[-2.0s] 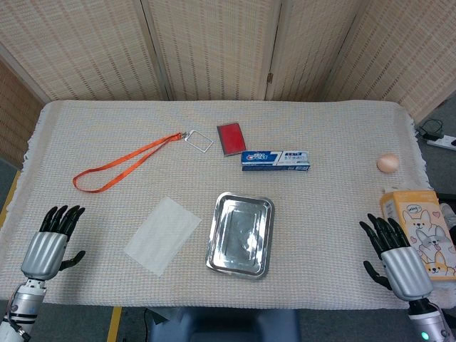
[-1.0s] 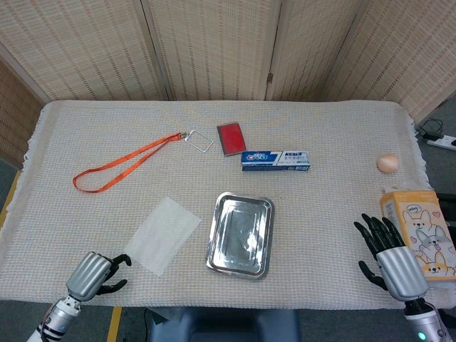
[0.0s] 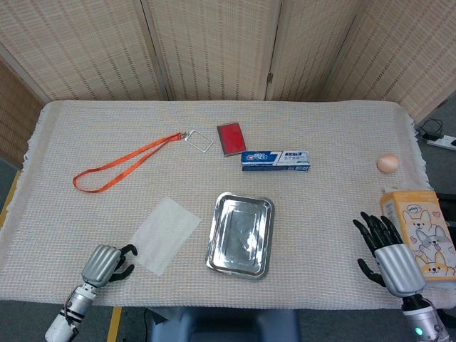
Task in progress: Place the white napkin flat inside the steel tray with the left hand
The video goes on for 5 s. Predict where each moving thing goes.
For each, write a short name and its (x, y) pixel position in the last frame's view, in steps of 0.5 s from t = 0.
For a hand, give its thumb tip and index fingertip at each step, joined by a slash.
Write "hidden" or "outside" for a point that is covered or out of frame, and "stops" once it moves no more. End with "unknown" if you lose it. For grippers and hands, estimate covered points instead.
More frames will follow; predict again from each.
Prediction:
white napkin: (162, 236) (162, 236) (163, 236) (166, 233) (167, 225) (167, 212) (169, 197) (189, 191) (220, 187) (243, 225) (252, 242)
left hand: (133, 266)/(135, 254) (136, 263)/(140, 251) (138, 260)/(139, 256) (139, 256)/(140, 253) (137, 241)/(138, 238) (139, 212)/(140, 209) (146, 180)/(146, 177) (168, 174)/(169, 170) (198, 171)/(199, 168) (225, 223)/(227, 219) (228, 249)/(232, 244)
right hand: (359, 260)/(354, 221) (360, 260)/(355, 221) (361, 261)/(357, 221) (361, 261)/(357, 221) (362, 260)/(358, 220) (365, 259)/(362, 219) (368, 257)/(366, 217) (367, 259)/(364, 218) (370, 261)/(367, 219) stops

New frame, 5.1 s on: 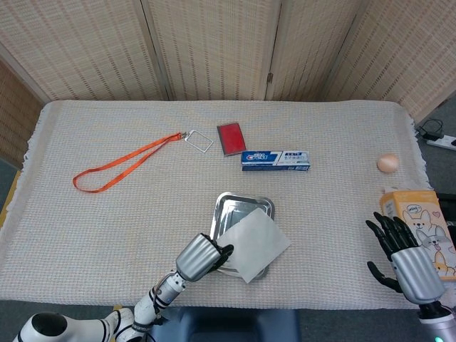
white napkin: (254, 244) (247, 240) (237, 234) (231, 231) (233, 233) (231, 228) stops
left hand: (228, 254)/(232, 249) (220, 251)/(224, 245) (210, 250)/(213, 244) (205, 253)/(207, 247) (208, 260)/(213, 252) (203, 264)/(213, 247) (181, 252)/(198, 234) (183, 255)/(201, 237) (187, 260)/(205, 243) (190, 263)/(208, 247) (195, 265)/(212, 250)
right hand: (369, 263)/(367, 222) (382, 257)/(383, 215) (396, 259)/(403, 215) (403, 264)/(413, 218) (404, 262)/(416, 217) (403, 261)/(415, 217) (399, 263)/(411, 218) (397, 262)/(407, 217) (395, 263)/(404, 219) stops

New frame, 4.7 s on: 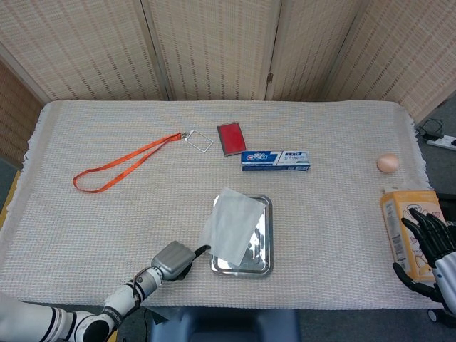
white napkin: (232, 226) (232, 227) (232, 229) (232, 231) (234, 233) (236, 234) (238, 234) stops
left hand: (192, 263)/(209, 247) (197, 267)/(214, 252) (199, 269)/(217, 254) (202, 272)/(221, 257) (209, 278)/(227, 264) (215, 281)/(235, 267) (224, 282)/(243, 270) (220, 273)/(239, 257) (215, 272)/(233, 257) (217, 276)/(236, 260) (219, 277)/(238, 262)
right hand: (395, 264)/(403, 219) (395, 266)/(403, 221) (395, 265)/(403, 220) (396, 265)/(404, 220) (399, 265)/(409, 220) (406, 265)/(419, 220) (420, 260)/(440, 214) (417, 261)/(435, 215) (414, 261)/(431, 215) (426, 262)/(446, 222) (428, 263)/(450, 224)

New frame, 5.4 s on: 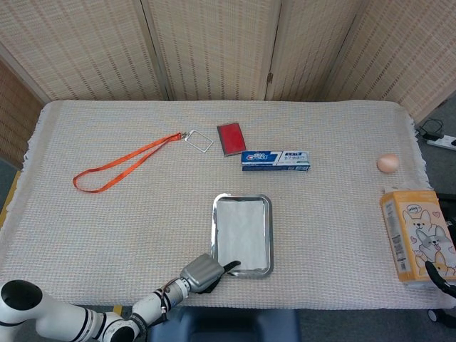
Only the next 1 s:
left hand: (220, 278)/(239, 263) (205, 260)/(225, 240) (126, 246)/(129, 208)
right hand: (427, 263)/(450, 225) (420, 265)/(438, 221) (392, 267)/(399, 223)

